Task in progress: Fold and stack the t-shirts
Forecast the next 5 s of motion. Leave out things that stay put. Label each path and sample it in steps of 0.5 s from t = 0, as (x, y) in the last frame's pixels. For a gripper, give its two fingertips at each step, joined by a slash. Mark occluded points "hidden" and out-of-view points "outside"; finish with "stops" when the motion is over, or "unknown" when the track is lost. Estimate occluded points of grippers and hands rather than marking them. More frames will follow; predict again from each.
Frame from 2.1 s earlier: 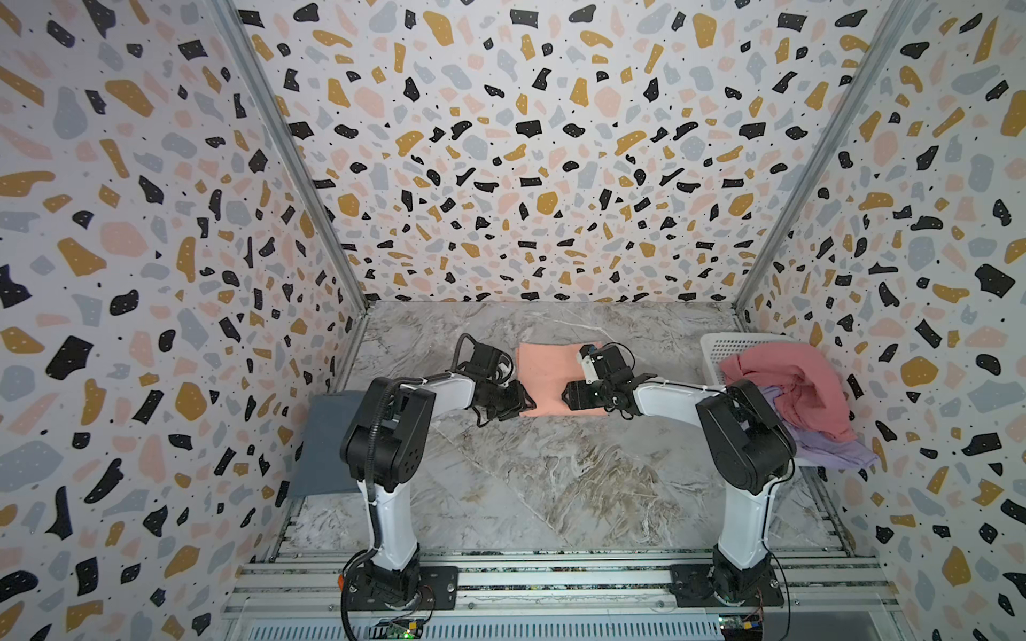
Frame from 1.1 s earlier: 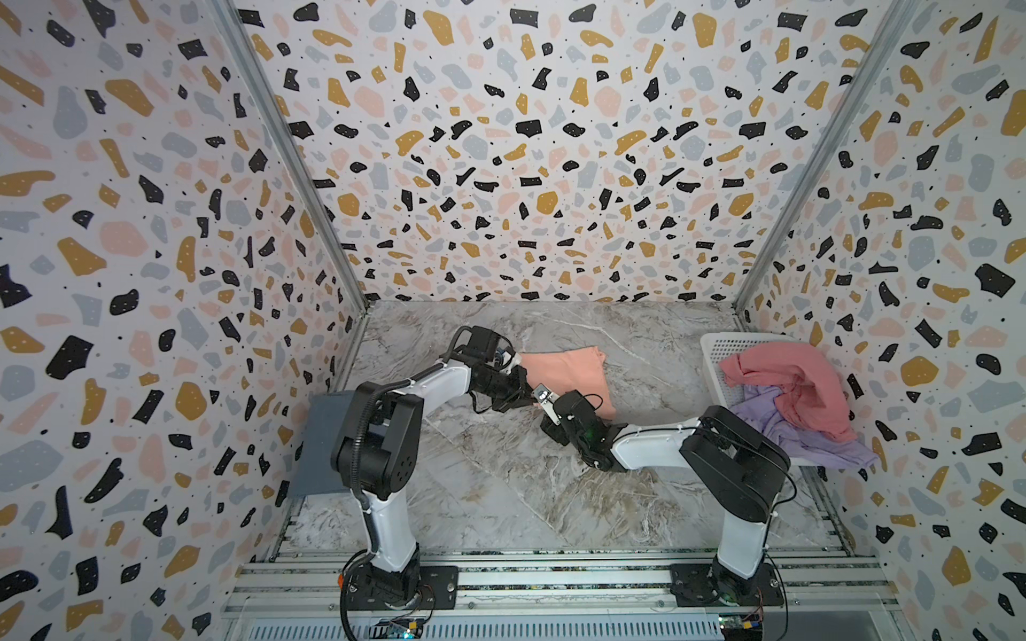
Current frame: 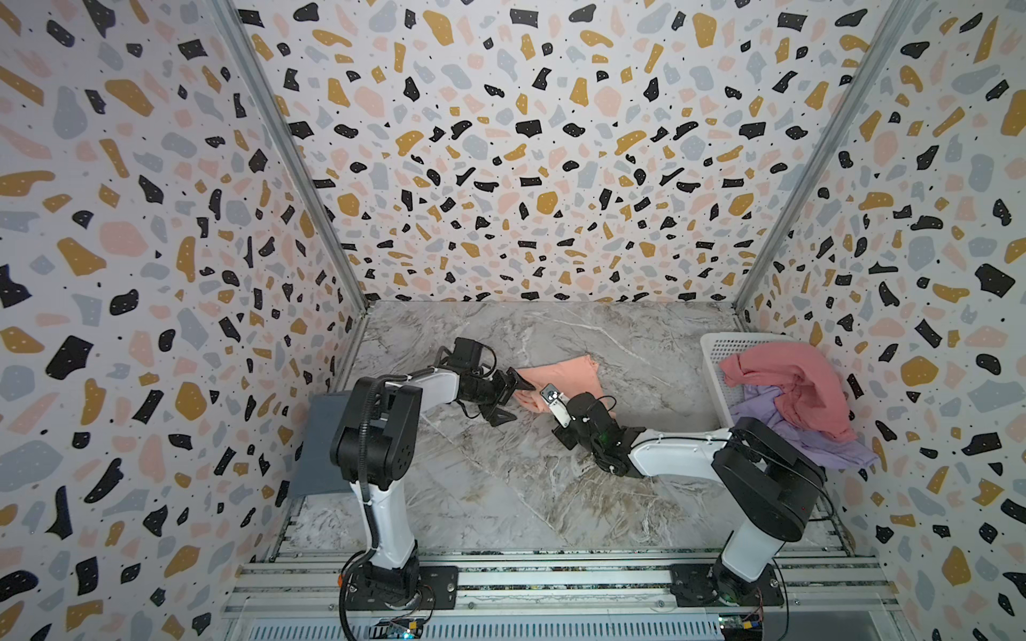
folded salmon t-shirt: (561, 388) (558, 393) (558, 393) (558, 394) (500, 406) (438, 418) (423, 418) (398, 417) (374, 415) (357, 423) (357, 423)
robot's left gripper: (516, 414)/(532, 388) (532, 404)/(544, 378) (530, 416)/(542, 394) (534, 403)/(535, 403) (469, 400)/(469, 400) (425, 397)/(426, 397) (412, 392)/(413, 392) (383, 390)/(383, 390) (331, 405)/(350, 409) (286, 378)/(313, 381) (345, 325)/(389, 308)
robot's right gripper: (555, 410)/(557, 407) (547, 417)/(550, 414) (550, 417)/(553, 414) (543, 423)/(557, 410) (561, 374)/(583, 359) (555, 339)/(577, 329) (578, 313)/(601, 308) (589, 292)/(611, 290) (594, 294)/(616, 293) (599, 296)/(622, 295) (603, 308)/(634, 308)

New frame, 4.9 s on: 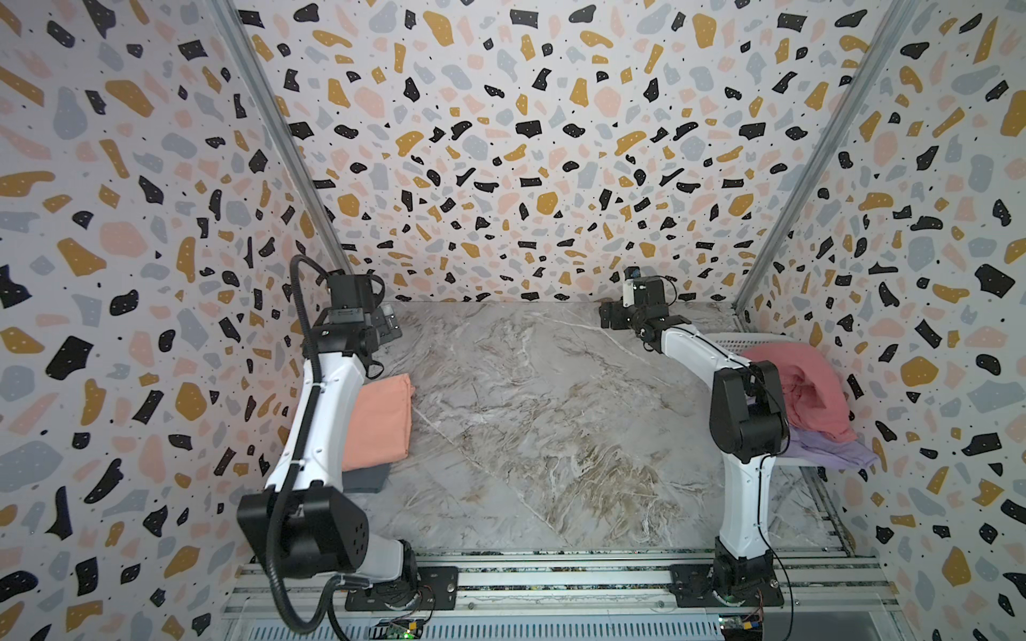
robot's left gripper: (338, 334)/(383, 318) (373, 319)/(414, 305) (403, 363)/(448, 359) (386, 399)/(430, 390) (365, 415)/(405, 396) stops
robot's right gripper: (601, 306)/(631, 306) (639, 328)/(677, 330) (676, 387)/(717, 396) (685, 398)/(727, 407) (701, 396)/(743, 410) (710, 404)/(751, 418) (705, 385)/(745, 396) (677, 382)/(717, 383) stops

